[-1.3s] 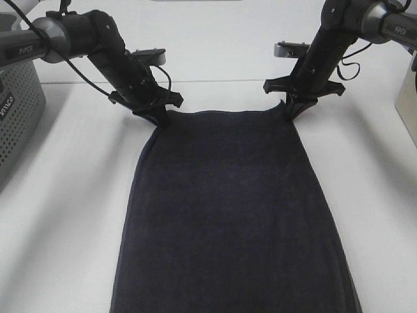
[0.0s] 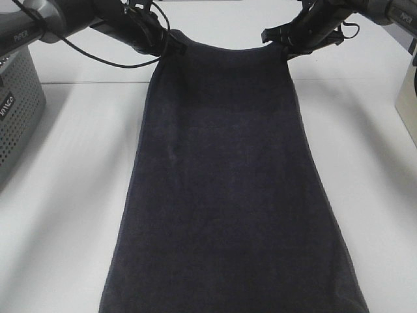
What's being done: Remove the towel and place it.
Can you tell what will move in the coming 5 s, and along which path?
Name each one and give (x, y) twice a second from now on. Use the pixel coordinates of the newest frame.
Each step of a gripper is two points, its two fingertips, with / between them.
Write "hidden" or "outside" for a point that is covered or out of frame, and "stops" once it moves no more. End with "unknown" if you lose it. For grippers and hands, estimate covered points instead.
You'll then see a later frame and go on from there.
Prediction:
dark navy towel: (229, 191) (229, 198) (229, 200) (229, 205) stops
left gripper: (166, 57)/(171, 55) (164, 71)/(170, 68) (164, 72)/(170, 69) (165, 73)/(173, 72) (166, 75)/(178, 75) (166, 70)/(179, 70) outside outside outside outside outside
right gripper: (282, 57)/(287, 59) (278, 75)/(283, 77) (275, 78)/(280, 80) (273, 79)/(289, 82) (275, 79)/(307, 82) (285, 65)/(320, 68) outside outside outside outside outside

